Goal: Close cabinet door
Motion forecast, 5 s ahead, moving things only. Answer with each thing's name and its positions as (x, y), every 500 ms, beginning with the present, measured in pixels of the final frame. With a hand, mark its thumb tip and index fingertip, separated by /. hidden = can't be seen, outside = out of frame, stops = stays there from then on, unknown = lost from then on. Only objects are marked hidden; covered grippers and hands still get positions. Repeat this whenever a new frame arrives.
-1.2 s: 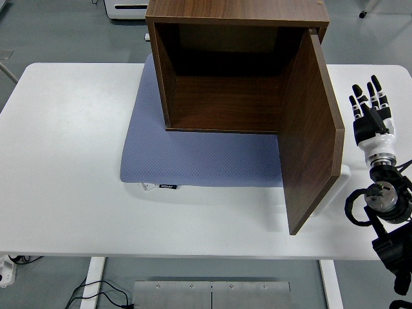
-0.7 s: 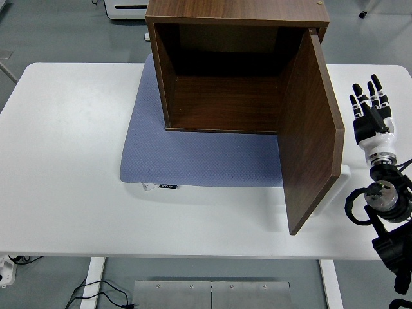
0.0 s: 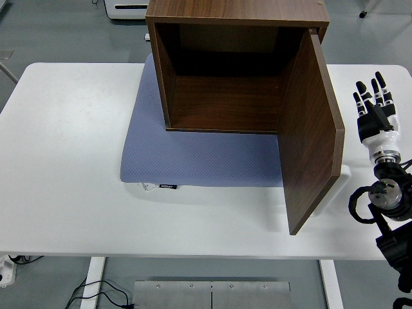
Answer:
brown wooden cabinet door with white handle: (310, 131) (310, 131) (310, 131) (310, 131) (310, 131) (310, 131) (307, 131) (299, 130) (282, 126) (258, 116) (246, 104)
black and white five-fingered robot hand: (359, 83)/(377, 73) (364, 81)/(383, 71) (380, 76)/(401, 63) (403, 82)/(410, 69) (411, 107)/(411, 75) (395, 138)/(400, 93) (359, 172)/(365, 121) (320, 204)/(321, 149) (285, 215)/(284, 159) (258, 204)/(249, 146) (233, 190)/(225, 134)

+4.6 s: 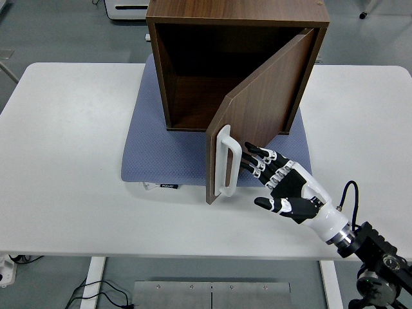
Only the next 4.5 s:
brown wooden cabinet door with white handle: (256, 114) (244, 103) (237, 90) (235, 80) (235, 77) stops
black and white five-fingered robot hand: (256, 201)/(246, 144) (229, 188)/(222, 132) (224, 154)/(221, 105) (225, 128)/(224, 85) (230, 110)/(234, 75) (235, 100)/(242, 67) (241, 128)/(237, 79) (267, 152)/(259, 99) (322, 137)/(325, 96) (368, 119)/(382, 89)

